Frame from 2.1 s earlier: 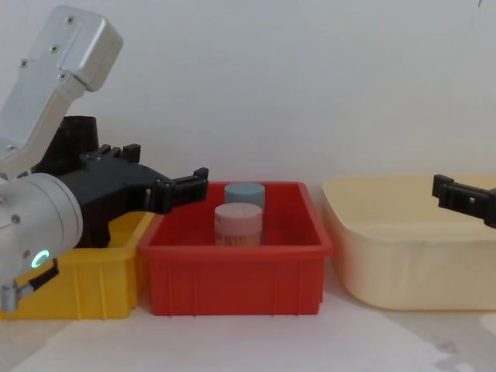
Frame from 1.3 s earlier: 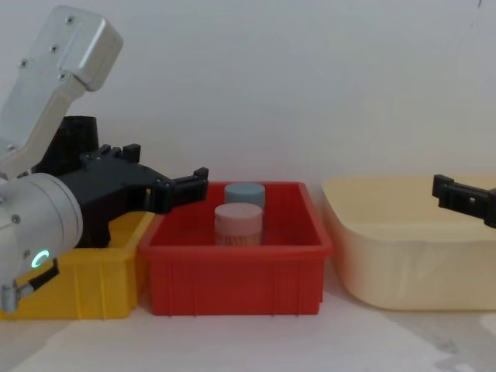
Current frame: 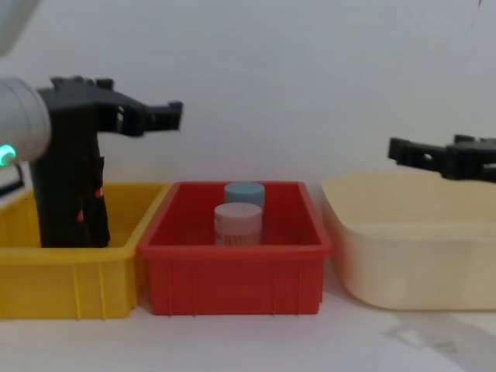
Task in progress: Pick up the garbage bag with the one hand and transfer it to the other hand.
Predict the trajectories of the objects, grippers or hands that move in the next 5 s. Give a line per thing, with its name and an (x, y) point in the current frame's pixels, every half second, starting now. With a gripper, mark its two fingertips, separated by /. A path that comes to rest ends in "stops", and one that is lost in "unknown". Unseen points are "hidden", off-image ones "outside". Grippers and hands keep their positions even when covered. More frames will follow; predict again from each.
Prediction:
left gripper: (177, 115)/(108, 87) (59, 93)/(9, 84) (32, 107)/(5, 100) (5, 122)/(0, 116) (34, 140)/(20, 133) (61, 155)/(43, 145) (81, 164)/(66, 152) (88, 171)/(73, 158) (91, 173)/(75, 160) (91, 175)/(77, 162) (85, 177)/(73, 164)
right gripper: (393, 150)/(458, 144) (310, 112)/(364, 110) (271, 123)/(323, 119) (233, 135)/(282, 129) (222, 152)/(271, 145) (216, 165)/(264, 158) (215, 174)/(262, 166) (215, 189)/(260, 179) (213, 201)/(255, 190) (210, 212)/(250, 199) (214, 217)/(242, 205)

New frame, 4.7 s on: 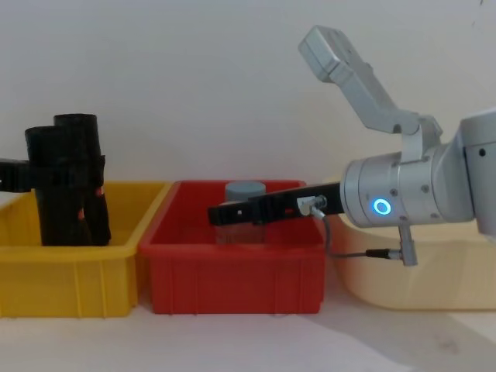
black garbage bag roll: (60, 208) (57, 207) (55, 206) (57, 188) (90, 121) (171, 41) (301, 49) (374, 59) (409, 71) (425, 77) (429, 78)
pink-lidded toothpick jar: (239, 246) (241, 244) (243, 243) (245, 223) (273, 155) (339, 76) (441, 64) (486, 109) (491, 193) (494, 227) (494, 227)
left gripper: (91, 176)/(76, 163) (81, 178)/(71, 166) (74, 179)/(68, 167) (74, 160)/(68, 150) (104, 88)/(98, 83) (185, 0)/(179, 1) (316, 2)/(307, 3) (389, 12)/(378, 13) (422, 26)/(410, 27) (438, 32)/(426, 33) (443, 33)/(430, 34)
right gripper: (211, 216)/(248, 203) (216, 218)/(239, 206) (219, 219)/(233, 208) (222, 197)/(236, 188) (251, 127)/(264, 122) (321, 49)/(332, 48) (425, 37)/(435, 38) outside outside outside outside

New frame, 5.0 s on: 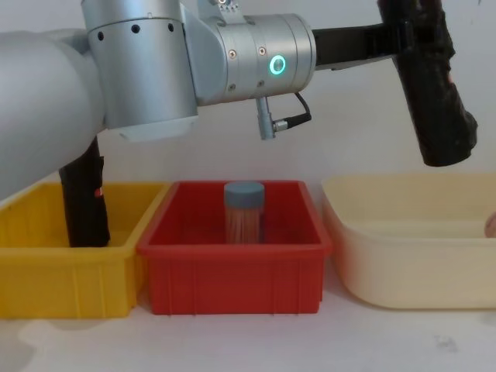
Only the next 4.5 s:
black garbage bag roll: (429, 78) (429, 78) (429, 78) (429, 78) (429, 78) (429, 78) (426, 80) (423, 80) (424, 72) (427, 139)
left gripper: (443, 33)/(430, 34) (443, 33)/(431, 34) (443, 33)/(431, 34) (443, 33)/(431, 34) (443, 33)/(431, 34) (443, 33)/(431, 34) (444, 33)/(431, 34) (451, 33)/(426, 33) (458, 31)/(417, 29) (460, 30)/(412, 27)
right gripper: outside outside outside outside (437, 130)/(482, 100) (405, 125)/(447, 98) (404, 119)/(425, 102) (402, 118)/(422, 102) (402, 112)/(422, 96) (402, 100)/(434, 82)

